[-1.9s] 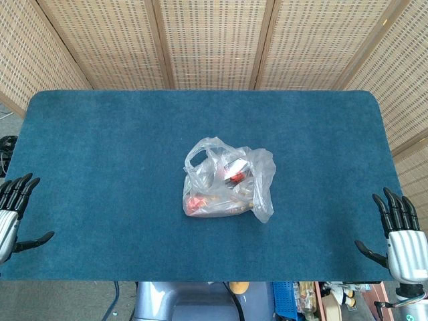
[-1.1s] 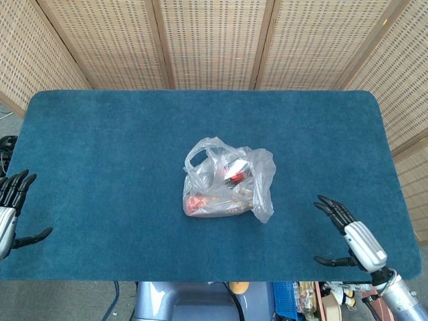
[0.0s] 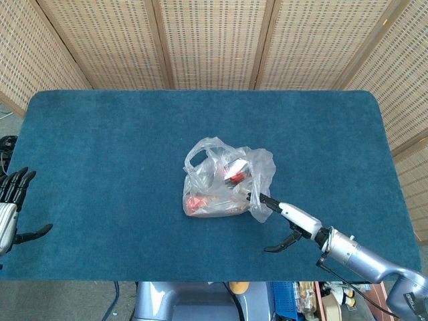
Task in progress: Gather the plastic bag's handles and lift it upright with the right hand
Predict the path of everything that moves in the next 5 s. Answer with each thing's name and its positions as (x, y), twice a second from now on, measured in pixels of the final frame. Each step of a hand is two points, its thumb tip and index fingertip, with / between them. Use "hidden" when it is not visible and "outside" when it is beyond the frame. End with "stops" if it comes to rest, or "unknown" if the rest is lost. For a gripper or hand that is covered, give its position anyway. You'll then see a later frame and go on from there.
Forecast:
left robot hand: (53, 225)/(36, 171) (53, 224)/(36, 171) (53, 223)/(36, 171) (54, 223)/(38, 170) (55, 223)/(39, 170) (55, 223)/(40, 169) (55, 222)/(41, 169) (68, 205)/(60, 152) (109, 177)/(117, 136) (164, 171)/(178, 140) (189, 167)/(203, 144)
right robot hand: (264, 249)/(247, 198) (244, 237)/(228, 192) (229, 214)/(221, 195) (217, 186)/(205, 178) (213, 180)/(200, 177) (210, 175)/(194, 176) (217, 184)/(218, 194) (222, 186)/(231, 200) (227, 183)/(236, 197) (232, 176)/(241, 191) (235, 171)/(244, 187)

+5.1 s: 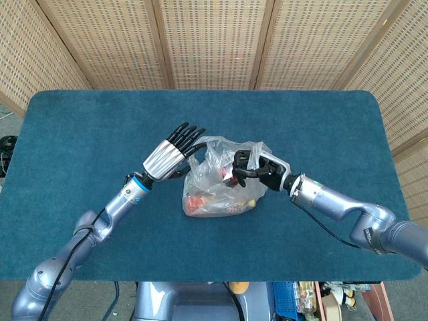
left robot hand: (192, 167)/(206, 144) (184, 163)/(199, 143) (181, 164)/(197, 144) (191, 167)/(204, 150) (197, 161)/(203, 154) (195, 153)/(198, 145) (200, 152)/(204, 142) (199, 136)/(191, 114) (200, 122)/(173, 70) (203, 124)/(182, 68) (209, 129)/(197, 75)
right robot hand: (235, 171)/(244, 187) (239, 168)/(247, 184) (241, 167)/(249, 183) (241, 168)/(249, 184) (243, 169)/(251, 185) (240, 173)/(249, 188) (239, 174)/(248, 189) (239, 174)/(248, 189) (239, 174)/(248, 189) (235, 162)/(243, 180) (234, 145)/(231, 161)

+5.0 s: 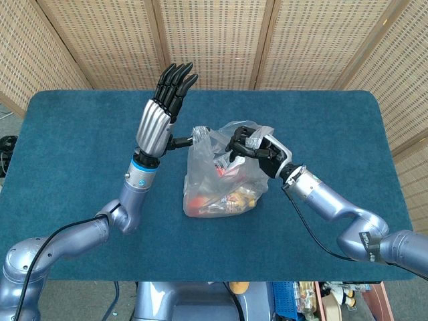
left robot hand: (209, 129)/(197, 75) (215, 127)/(207, 72) (219, 129)/(213, 73) (222, 130)/(217, 75) (223, 128)/(219, 72) (222, 122)/(218, 66) (225, 124)/(222, 68) (224, 123)/(220, 67) (216, 130)/(218, 71) (204, 142)/(210, 81) (175, 144)/(175, 83)
right robot hand: (234, 145)/(231, 161) (222, 149)/(215, 154) (212, 152)/(208, 146) (210, 150)/(199, 143) (207, 149)/(194, 145) (204, 156)/(195, 156) (209, 156)/(197, 165) (223, 152)/(212, 175) (234, 151)/(232, 184) (237, 150)/(242, 183) (238, 149)/(243, 181)

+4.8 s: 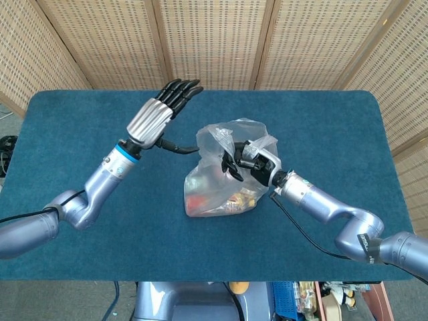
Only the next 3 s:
translucent plastic bag with groceries: (229, 169) (229, 169) (228, 169) (226, 171) (225, 172) (223, 167) (221, 162)
left robot hand: (200, 148)/(203, 88) (137, 138)/(134, 76) (66, 159)/(49, 102) (38, 184)/(5, 131) (34, 193)/(0, 146) (34, 195)/(0, 148) (33, 197)/(0, 150)
right robot hand: (238, 149)/(243, 181) (239, 149)/(243, 181) (238, 145)/(241, 177) (229, 145)/(233, 175) (226, 140)/(242, 167) (219, 127)/(236, 156) (214, 117)/(231, 147)

